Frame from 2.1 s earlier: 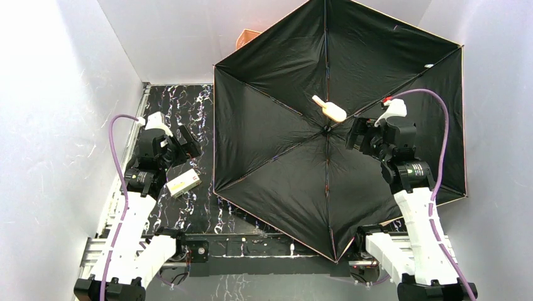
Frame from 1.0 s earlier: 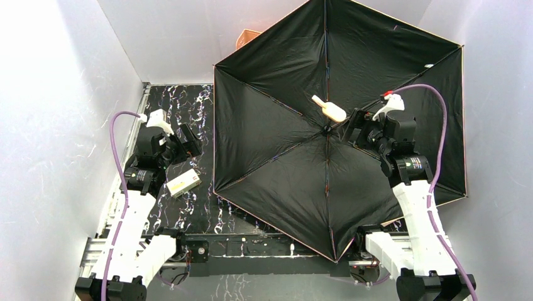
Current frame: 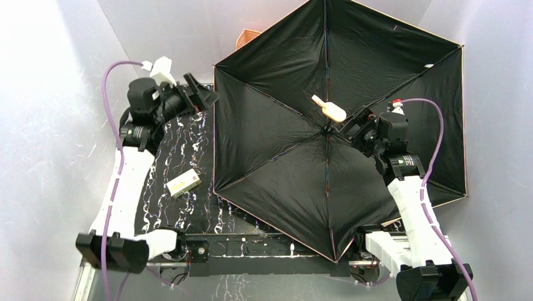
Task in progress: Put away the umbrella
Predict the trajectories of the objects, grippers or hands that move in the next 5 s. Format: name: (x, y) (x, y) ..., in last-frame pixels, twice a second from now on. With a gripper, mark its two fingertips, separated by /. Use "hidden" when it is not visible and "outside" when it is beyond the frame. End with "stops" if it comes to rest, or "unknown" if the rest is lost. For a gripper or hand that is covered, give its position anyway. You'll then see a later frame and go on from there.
beige and black folding umbrella: (337, 126) (337, 126) (337, 126) (337, 121) (351, 99) (360, 69) (334, 57) (292, 52) (295, 59) (291, 89) (293, 88)
robot's left gripper: (200, 101)/(219, 94) (235, 102)/(256, 100) (230, 111)/(252, 110) (228, 114)/(250, 113) (223, 113)/(246, 112) (234, 106)/(254, 108) (279, 113)/(299, 124) (281, 131)/(296, 138) (285, 135)/(295, 147) (294, 139)/(297, 144) (291, 137)/(292, 138)
robot's right gripper: (336, 124)/(352, 139) (330, 118)/(337, 137) (327, 108)/(326, 127) (318, 113)/(318, 123) (321, 99)/(320, 100) (328, 71)/(328, 71) (291, 67)/(292, 67) (279, 65)/(280, 65) (275, 66)/(275, 66) (273, 70)/(273, 70) (279, 73)/(280, 69)

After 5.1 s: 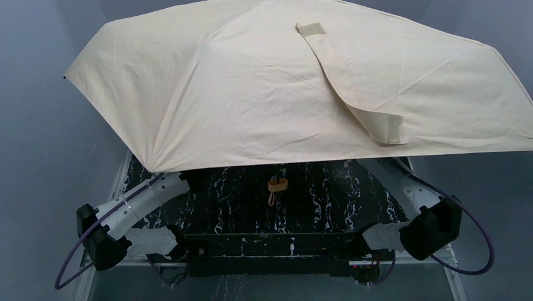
beige and black folding umbrella: (293, 87) (332, 63) (362, 78) (350, 75) (335, 63) (287, 50) (237, 53) (259, 68) (281, 83) (302, 98) (310, 105)
robot's left gripper: (293, 139)/(294, 140) (280, 128)/(282, 129) (286, 138)/(287, 139) (286, 146)/(288, 147) (289, 134)/(291, 135) (258, 123)/(260, 124) (256, 157)/(258, 158) (256, 161)/(271, 166) (281, 162)/(290, 166) (291, 164)/(293, 164) (289, 161)/(291, 162)
robot's right gripper: (277, 73)/(277, 69) (283, 76)/(294, 72) (302, 82)/(316, 87) (306, 87)/(313, 91) (298, 65)/(298, 65) (256, 44)/(256, 44) (258, 95)/(258, 95) (273, 102)/(273, 102) (282, 106)/(282, 106) (289, 110)/(294, 111) (301, 108)/(312, 106)

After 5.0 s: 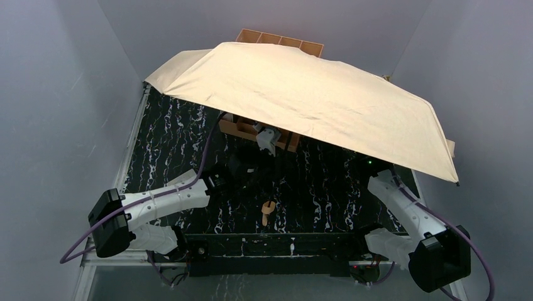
beige and black folding umbrella: (310, 105) (311, 101) (311, 97) (314, 95) (321, 97) (328, 100) (320, 100) (312, 99) (329, 90) (341, 91) (333, 106)
robot's left gripper: (291, 162)/(293, 163) (293, 162)/(295, 163) (294, 161)/(296, 162) (294, 159)/(295, 160) (294, 156)/(295, 157) (296, 157)/(298, 158) (287, 153)/(298, 159) (282, 182)/(284, 183) (287, 179)/(288, 180) (289, 156)/(291, 157) (288, 150)/(299, 156)
robot's right gripper: (302, 97)/(312, 96) (305, 79)/(315, 81) (304, 70)/(311, 72) (303, 70)/(305, 71) (302, 81)/(302, 81) (313, 94)/(314, 94) (306, 104)/(306, 105) (308, 100)/(309, 100) (314, 104)/(315, 105) (302, 118)/(303, 118) (307, 118)/(308, 119)

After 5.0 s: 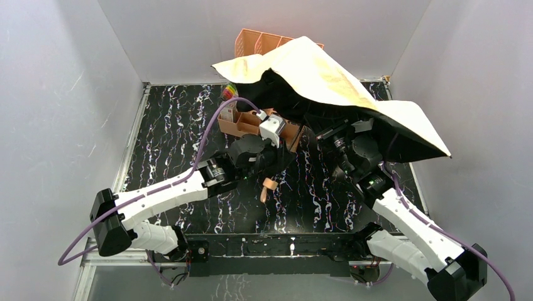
beige and black folding umbrella: (333, 106) (323, 106) (322, 105) (326, 103) (337, 102) (334, 109) (322, 117) (319, 116) (303, 113) (286, 127) (279, 171)
robot's left gripper: (292, 153)/(295, 154) (274, 164)/(290, 172) (271, 180)/(281, 184) (278, 177)/(283, 180) (283, 173)/(289, 176) (285, 148)/(291, 151) (285, 141)/(291, 144) (285, 135)/(292, 138) (274, 129)/(283, 131) (257, 178)/(265, 179) (257, 195)/(264, 196)
robot's right gripper: (307, 116)/(308, 117) (307, 116)/(308, 117) (306, 115)/(307, 116) (305, 115)/(305, 116) (313, 113)/(314, 114) (299, 128)/(299, 129) (291, 131)/(292, 132) (291, 127)/(291, 128) (274, 116)/(275, 116) (261, 167)/(262, 168) (263, 183)/(264, 184)

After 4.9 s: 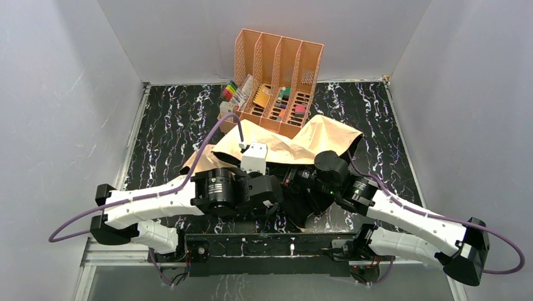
beige and black folding umbrella: (281, 169) (275, 177) (276, 179) (273, 180) (271, 184) (271, 185) (271, 185) (273, 185) (277, 187) (281, 188) (283, 189)
robot's left gripper: (256, 189)/(264, 190) (252, 198)/(260, 199) (257, 195)/(264, 196) (256, 192)/(276, 198) (230, 161)/(254, 166) (190, 158)/(212, 154) (193, 166)/(209, 164) (208, 182)/(222, 182) (245, 191)/(257, 192) (250, 180)/(263, 183) (216, 161)/(230, 160)
robot's right gripper: (261, 178)/(262, 179) (265, 183)/(268, 186) (291, 185)/(298, 192) (318, 169)/(329, 173) (285, 149)/(302, 144) (334, 144)/(347, 145) (334, 148)/(340, 149) (322, 175)/(325, 175) (296, 189)/(297, 189) (289, 174)/(293, 174) (330, 147)/(336, 148)

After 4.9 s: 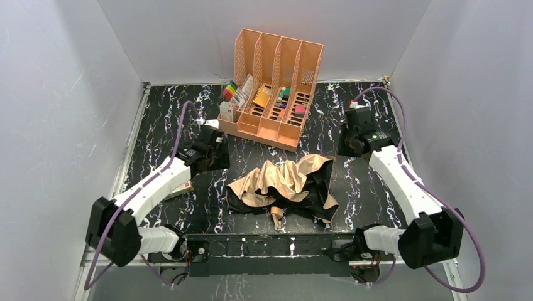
beige and black folding umbrella: (283, 189) (283, 189) (282, 191) (275, 192) (266, 188) (267, 188) (263, 189) (251, 180) stops
robot's left gripper: (213, 163)/(227, 162) (222, 179)/(234, 179) (246, 186)/(257, 187) (263, 187)/(272, 189) (245, 157)/(259, 159) (221, 157)/(238, 157) (221, 184)/(235, 181) (219, 168)/(237, 166) (230, 197)/(251, 196) (237, 207)/(251, 207) (247, 201)/(248, 201)
robot's right gripper: (339, 151)/(344, 152) (332, 178)/(336, 179) (311, 191)/(313, 191) (284, 193)/(286, 193) (277, 190)/(285, 191) (300, 188)/(309, 187) (282, 206)/(289, 205) (251, 189)/(260, 188) (272, 185)/(284, 184) stops

